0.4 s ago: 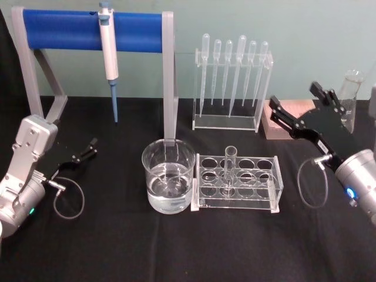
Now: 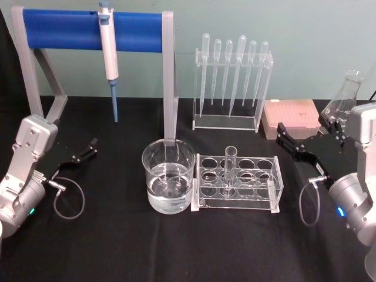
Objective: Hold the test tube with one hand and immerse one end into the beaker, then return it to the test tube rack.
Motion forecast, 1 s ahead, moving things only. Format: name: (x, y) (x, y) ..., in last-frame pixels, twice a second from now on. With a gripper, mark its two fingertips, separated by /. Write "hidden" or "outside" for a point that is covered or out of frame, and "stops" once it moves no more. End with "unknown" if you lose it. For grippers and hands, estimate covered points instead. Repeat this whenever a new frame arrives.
robot's right gripper: (280, 130)/(319, 120) (273, 141)/(310, 130) (274, 140)/(311, 129)

